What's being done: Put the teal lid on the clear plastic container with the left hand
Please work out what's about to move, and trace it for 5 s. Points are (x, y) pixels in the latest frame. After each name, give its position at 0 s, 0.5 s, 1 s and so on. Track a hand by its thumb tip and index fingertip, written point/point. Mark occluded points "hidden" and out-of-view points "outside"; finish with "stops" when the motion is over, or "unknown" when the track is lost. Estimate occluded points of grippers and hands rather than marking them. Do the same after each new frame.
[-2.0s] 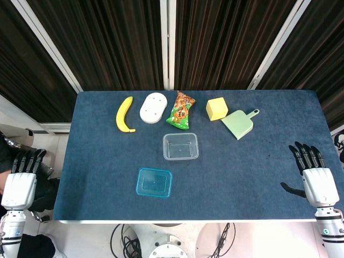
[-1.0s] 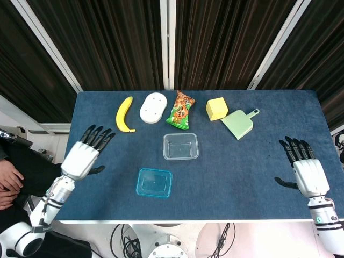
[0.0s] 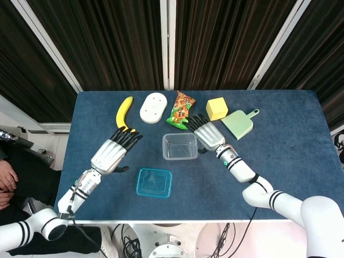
teal lid: (154, 183) (154, 183) (154, 183) (154, 183) (154, 183) (155, 183) (152, 177) (156, 162) (171, 150) (174, 149) (174, 148)
clear plastic container: (180, 146) (172, 148) stops
left robot hand: (128, 167)/(143, 135) (132, 178)/(148, 148) (134, 199)/(153, 168) (138, 200)/(159, 168) (142, 199)/(160, 168) (145, 199)/(161, 167) (143, 193)/(158, 162) (145, 177)/(162, 146) (159, 162)/(179, 135) (162, 161)/(183, 135) (163, 160)/(184, 134)
right robot hand: (198, 150)/(183, 123) (189, 157)/(170, 130) (190, 156)/(174, 130) (219, 151)/(207, 119) (233, 150)/(226, 116) (239, 151)/(234, 117) (244, 153)/(242, 118) (250, 155)/(250, 119) (256, 156)/(259, 120) stops
human hand on the right: (1, 187)/(9, 190) (1, 188)/(10, 192) (3, 193)/(15, 197) (4, 198)/(15, 201) (4, 198)/(15, 201) (4, 197)/(15, 201) (10, 196)/(24, 200) (28, 192)/(43, 192) (37, 184)/(53, 182) (15, 185)/(30, 186) (6, 189)/(18, 192)
human hand on the left: (12, 193)/(14, 195) (13, 193)/(16, 196) (10, 196)/(24, 198) (13, 198)/(23, 200) outside (8, 202)/(12, 206) outside (16, 188)/(24, 193) outside outside (10, 193)/(15, 198)

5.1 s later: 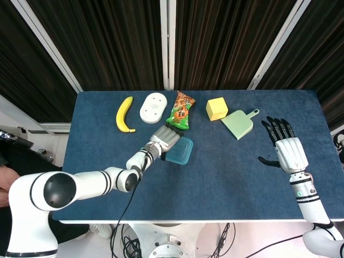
left robot hand: (163, 160)/(184, 134) (163, 161)/(182, 134) (162, 161)/(181, 133) (162, 161)/(180, 132) (156, 166)/(173, 138) (156, 167)/(172, 140) (154, 175)/(172, 148) (150, 180)/(169, 153) (157, 178)/(176, 152) (161, 182)/(182, 157) (162, 183)/(182, 158)
human hand on the right: (5, 189)/(16, 193) (4, 189)/(15, 194) (5, 190)/(16, 194) (5, 187)/(16, 192) (8, 182)/(21, 185) (8, 182)/(21, 185) (7, 182)/(20, 186) (8, 183)/(21, 187) (8, 183)/(21, 187) (7, 189)/(18, 190) (6, 191)/(17, 193)

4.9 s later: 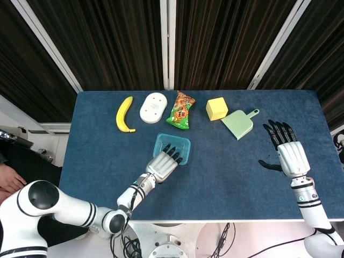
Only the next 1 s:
left robot hand: (162, 183)/(183, 159) (162, 181)/(180, 154) (104, 149)/(103, 116)
right robot hand: (259, 161)/(263, 125) (260, 160)/(266, 124) (271, 165)/(279, 128)

